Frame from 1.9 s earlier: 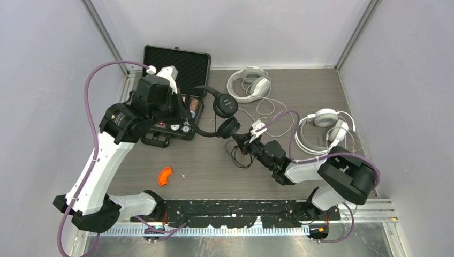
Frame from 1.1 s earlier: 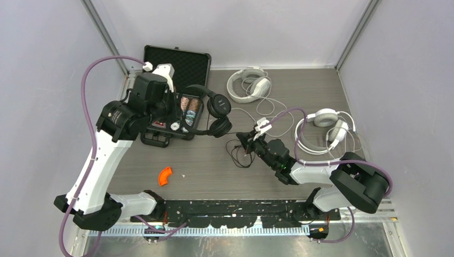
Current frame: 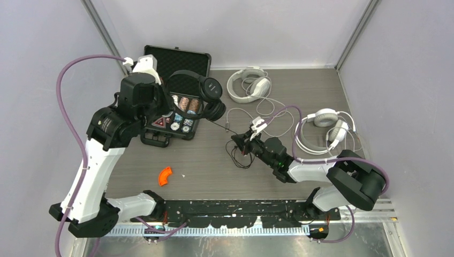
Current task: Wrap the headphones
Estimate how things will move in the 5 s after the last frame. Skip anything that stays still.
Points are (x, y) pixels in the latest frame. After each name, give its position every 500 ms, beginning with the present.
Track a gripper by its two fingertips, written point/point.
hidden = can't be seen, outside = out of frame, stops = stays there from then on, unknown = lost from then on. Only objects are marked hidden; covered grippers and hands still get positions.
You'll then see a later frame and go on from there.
black headphones: (196, 95) (209, 108) (214, 130) (210, 145) (209, 143) (209, 139) (210, 130) (210, 121) (210, 115) (211, 110) (211, 108)
robot's left gripper: (171, 98)/(171, 98) (190, 110)/(191, 110) (196, 128)/(196, 128) (193, 133)/(193, 133) (193, 125)/(193, 126) (191, 123)/(191, 124) (187, 122)/(188, 122) (186, 121)/(187, 121) (187, 120)/(188, 120) (188, 115)/(189, 115) (188, 114)/(189, 114)
robot's right gripper: (233, 135)/(233, 135) (232, 131)/(232, 131) (237, 126)/(237, 126) (236, 130)/(237, 130) (229, 142)/(229, 142) (220, 140)/(220, 139) (211, 136)/(212, 136) (209, 142)/(210, 141) (212, 144)/(214, 143) (218, 151)/(221, 147) (218, 151)/(224, 142)

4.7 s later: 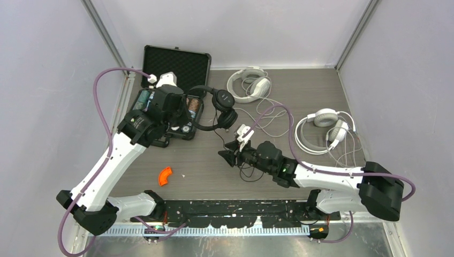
black headphones: (211, 108) (211, 107) (210, 101) (207, 104) (206, 105) (204, 133) (204, 151) (204, 147) (204, 142) (204, 138) (209, 132)
robot's left gripper: (188, 114)/(189, 114) (189, 113)/(189, 113) (188, 107)/(189, 107) (185, 108)/(185, 108) (184, 109)/(185, 109) (183, 123)/(183, 124) (188, 136)/(188, 137) (191, 137)/(191, 137) (184, 128)/(185, 129) (181, 129)/(182, 129) (187, 127)/(187, 127)
robot's right gripper: (219, 152)/(225, 145) (218, 153)/(225, 145) (225, 151)/(225, 150) (230, 146)/(230, 146) (232, 144)/(232, 144) (237, 140)/(237, 140) (237, 135)/(237, 135) (232, 144)/(232, 144) (220, 147)/(221, 147) (212, 142)/(213, 141) (215, 140)/(215, 140)

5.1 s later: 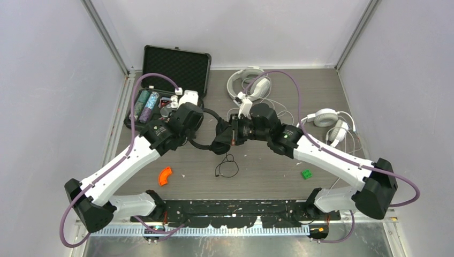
black headphones: (210, 131) (212, 124) (214, 123) (214, 122) (213, 119) (212, 117) (212, 115) (214, 111) (215, 107) stops
robot's left gripper: (187, 127)/(187, 127) (188, 124)/(188, 124) (190, 123)/(191, 123) (192, 124)/(193, 124) (194, 128)/(195, 128) (192, 126)/(192, 126) (193, 121)/(193, 120) (193, 116)/(194, 116) stops
robot's right gripper: (216, 139)/(216, 139) (215, 136)/(217, 136) (215, 138)/(216, 138) (214, 133)/(214, 133) (211, 126)/(212, 125) (212, 137)/(214, 135) (216, 145)/(219, 144) (223, 150)/(229, 146) (225, 146)/(233, 140) (225, 141)/(235, 135) (225, 136)/(236, 130)

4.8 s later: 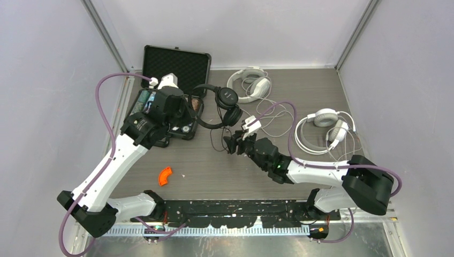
black headphones: (215, 107) (215, 107) (213, 104) (212, 103) (211, 101) (210, 100) (209, 100) (208, 99) (207, 98) (206, 95) (204, 89)
robot's left gripper: (194, 113)/(195, 113) (194, 114)/(195, 113) (190, 109)/(190, 108) (193, 111)/(194, 111) (195, 108)/(196, 108) (194, 108)/(194, 108) (191, 108)/(192, 108) (191, 109)/(192, 109) (192, 108)/(192, 108) (190, 107)/(191, 107) (187, 99)/(187, 98)
robot's right gripper: (224, 137)/(235, 131) (224, 135)/(236, 130) (236, 128)/(236, 128) (239, 125)/(239, 126) (240, 128)/(247, 129) (248, 130)/(255, 129) (210, 144)/(220, 139) (188, 141)/(201, 134) (181, 130)/(198, 123) (199, 128)/(199, 128) (218, 143)/(218, 143)

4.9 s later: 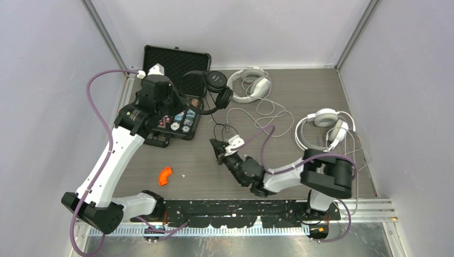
black headphones: (206, 92) (199, 81) (192, 70) (180, 56) (169, 49) (166, 51) (189, 80) (211, 120) (214, 138) (210, 147) (211, 150)
robot's left gripper: (188, 102)/(188, 102) (185, 95)/(185, 94) (181, 92)/(181, 92) (170, 72)/(170, 72) (152, 67)/(152, 66) (159, 66)/(159, 66) (178, 89)/(179, 88) (199, 120)/(199, 120) (199, 136)/(199, 136) (193, 135)/(193, 135) (194, 136)/(195, 137)
robot's right gripper: (211, 139)/(211, 139) (234, 147)/(234, 147) (244, 156)/(244, 156) (257, 160)/(257, 160) (278, 154)/(278, 154) (289, 144)/(289, 144) (294, 130)/(294, 130) (301, 116)/(301, 116) (302, 95)/(302, 95) (295, 91)/(295, 91) (287, 84)/(287, 84)

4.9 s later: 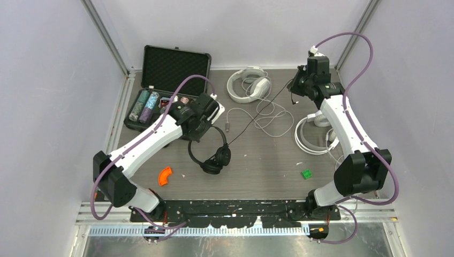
black headphones: (210, 150) (212, 152) (216, 148) (221, 140) (226, 132) (228, 126) (230, 125) (232, 126) (235, 125) (236, 121) (234, 115)
robot's left gripper: (194, 136)/(194, 136) (196, 139)/(196, 139) (198, 139)/(199, 139) (199, 136)/(199, 136) (207, 134)/(207, 134) (211, 130)/(211, 130) (213, 130)/(213, 130) (214, 131)/(215, 131) (219, 128)/(220, 128) (221, 128)/(222, 128) (222, 121)/(223, 121)
robot's right gripper: (290, 87)/(290, 87) (279, 85)/(279, 85) (268, 88)/(268, 88) (240, 104)/(240, 104) (216, 115)/(216, 115) (199, 130)/(199, 130) (192, 127)/(192, 127) (195, 108)/(195, 108) (201, 90)/(202, 90) (186, 93)/(186, 92) (175, 129)/(175, 129)

